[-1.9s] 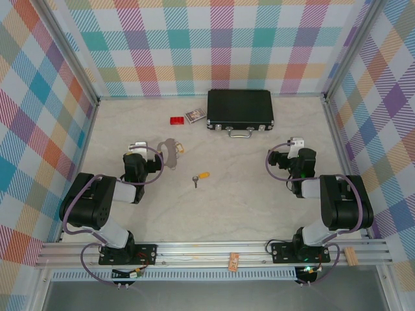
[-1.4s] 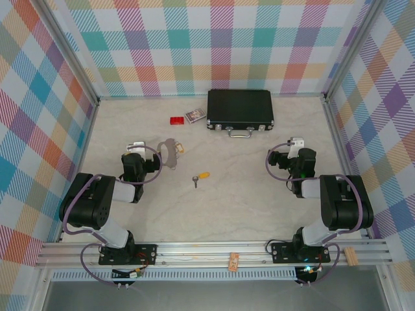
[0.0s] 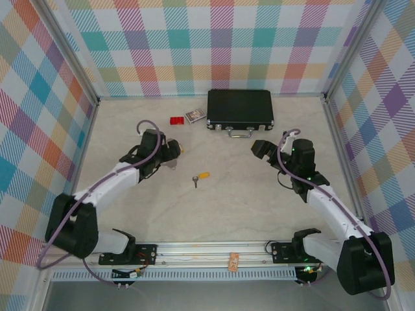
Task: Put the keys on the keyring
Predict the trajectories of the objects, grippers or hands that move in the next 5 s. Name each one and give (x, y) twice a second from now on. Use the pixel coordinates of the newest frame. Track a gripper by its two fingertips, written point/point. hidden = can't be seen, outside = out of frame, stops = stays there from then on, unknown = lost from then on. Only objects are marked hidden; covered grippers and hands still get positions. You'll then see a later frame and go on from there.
metal key holder plate with rings: (169, 154) (169, 154) (169, 154) (168, 163) (166, 171) (166, 171) (166, 171) (167, 171) (169, 172) hidden (215, 152)
key with yellow-framed label tag: (180, 148) hidden hidden hidden (182, 154) hidden hidden hidden hidden hidden (222, 143)
robot's left gripper: (154, 153)/(173, 146) (168, 152)/(180, 150) (174, 153)/(182, 151) (173, 167)/(182, 165) (172, 155)/(180, 155) (173, 158)/(178, 158) (171, 162)/(175, 163) (172, 161)/(172, 161) (173, 155)/(173, 155) (188, 134)/(188, 134) (213, 138)/(213, 138)
robot's right gripper: (253, 144)/(267, 152) (244, 151)/(260, 156) (242, 153)/(258, 158) (242, 153)/(258, 158) (241, 154)/(257, 159) (240, 155)/(256, 159) (240, 156)/(256, 160) (240, 156)/(256, 160) (238, 156)/(254, 159) (242, 153)/(256, 154) (244, 152)/(256, 149)

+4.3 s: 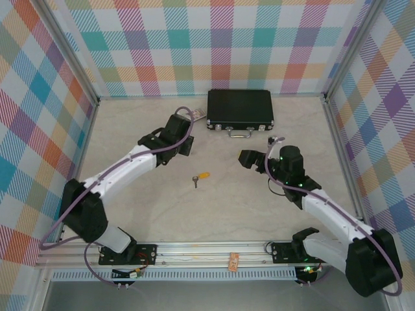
metal key holder plate with rings: hidden hidden (220, 154) (227, 157) (231, 153) (233, 151) (231, 152) (230, 153) stops
key with yellow-framed label tag: hidden hidden (222, 144) (225, 145) (234, 143) (237, 142) (236, 142) (233, 142) stops
robot's left gripper: (182, 139)/(182, 139) (202, 135)/(202, 135) (221, 142)/(221, 142) (226, 146)/(227, 146) (231, 139)/(231, 139) (232, 137)/(232, 137) (231, 138)/(231, 138) (229, 139)/(229, 139) (227, 140)/(227, 140) stops
robot's right gripper: (240, 153)/(255, 156) (243, 155)/(256, 152) (246, 152)/(253, 150) (241, 149)/(247, 148) (235, 152)/(239, 149) (235, 153)/(239, 150) (239, 148)/(243, 145) (232, 139)/(235, 137) (231, 140)/(234, 137) (231, 140)/(233, 137) (229, 141)/(231, 139)

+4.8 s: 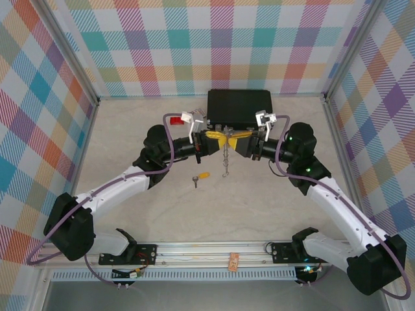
metal key holder plate with rings: (226, 152) (228, 153) (229, 154) (227, 154) (226, 158) (225, 162) (225, 161) (226, 159) (226, 153) (224, 145) (223, 143)
key with yellow-framed label tag: (230, 141) (231, 141) (231, 141) (230, 142) (229, 145) (228, 148) (228, 148) (229, 147) (228, 142) (224, 134) (222, 132)
robot's left gripper: (226, 138)/(226, 138) (226, 139)/(226, 139) (226, 141)/(226, 141) (225, 141)/(226, 143) (223, 141)/(223, 144) (224, 145)/(225, 148) (224, 147)/(224, 148) (226, 147)/(226, 147) (224, 139)/(224, 139) (222, 130)/(222, 130) (221, 131)/(221, 131)
robot's right gripper: (229, 141)/(231, 138) (228, 141)/(230, 140) (228, 140)/(229, 139) (230, 143)/(230, 143) (227, 146)/(227, 146) (227, 150)/(227, 150) (227, 149)/(227, 149) (228, 149)/(228, 149) (237, 149)/(241, 145) (242, 143)/(245, 141) (234, 145)/(237, 142)

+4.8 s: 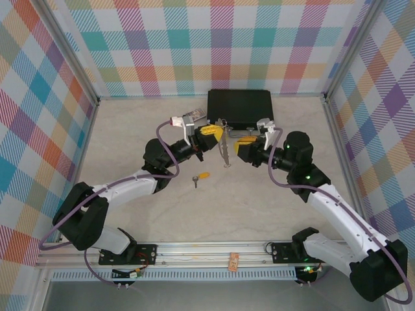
metal key holder plate with rings: (223, 143) (223, 144) (223, 144) (223, 146) (224, 148) (225, 150) (224, 150) (221, 147) (220, 146) (224, 149) (227, 152)
key with yellow-framed label tag: (222, 132) hidden hidden hidden hidden hidden hidden hidden (227, 134) (229, 135) (230, 137)
robot's left gripper: (222, 129)/(222, 129) (220, 135)/(220, 135) (219, 137)/(220, 137) (223, 140)/(223, 140) (224, 142)/(224, 142) (224, 142)/(224, 142) (219, 139)/(219, 139) (220, 135)/(220, 136) (220, 128)/(220, 128) (223, 132)/(223, 132) (226, 137)/(226, 137)

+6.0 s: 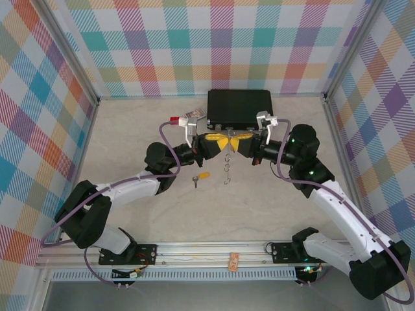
metal key holder plate with rings: (229, 155) (229, 154) (232, 153) (223, 152) (217, 152) (216, 153) (227, 148) (237, 142) (233, 144) (229, 146) (229, 149)
key with yellow-framed label tag: (231, 141) (233, 140) (236, 140) (228, 143) (221, 146) (220, 147) (229, 140) (236, 132) (234, 130) (232, 131) (232, 134)
robot's left gripper: (227, 138)/(227, 138) (214, 126)/(214, 132) (214, 126)/(215, 133) (211, 131)/(213, 138) (200, 133)/(204, 141) (195, 132)/(201, 139) (195, 133)/(201, 140) (198, 134)/(203, 142) (200, 131)/(204, 139) (209, 124)/(212, 130) (219, 127)/(219, 132)
robot's right gripper: (232, 140)/(232, 140) (234, 139)/(234, 139) (236, 140)/(236, 140) (229, 141)/(229, 141) (217, 145)/(217, 145) (217, 146)/(217, 146) (223, 142)/(223, 142) (235, 135)/(235, 135) (235, 127)/(235, 127) (233, 129)/(233, 129) (232, 133)/(232, 133)

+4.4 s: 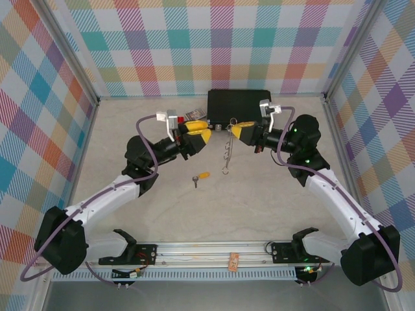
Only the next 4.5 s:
metal key holder plate with rings: (230, 145) (229, 149) (228, 152) (226, 154) (227, 152) (226, 149) (224, 147) stops
key with yellow-framed label tag: (232, 130) (232, 133) (231, 137) stops
robot's left gripper: (206, 124)/(209, 130) (217, 126)/(218, 131) (222, 130)/(222, 134) (226, 135)/(226, 137) (227, 138)/(227, 138) (226, 135)/(226, 135) (226, 131)/(226, 131) stops
robot's right gripper: (233, 128)/(233, 128) (232, 133)/(232, 133) (230, 137)/(230, 137) (229, 140)/(229, 140) (228, 141)/(229, 139) (239, 138)/(242, 136) (229, 144)/(232, 140) (222, 146)/(225, 142) (222, 147)/(225, 143) (235, 149)/(239, 145)

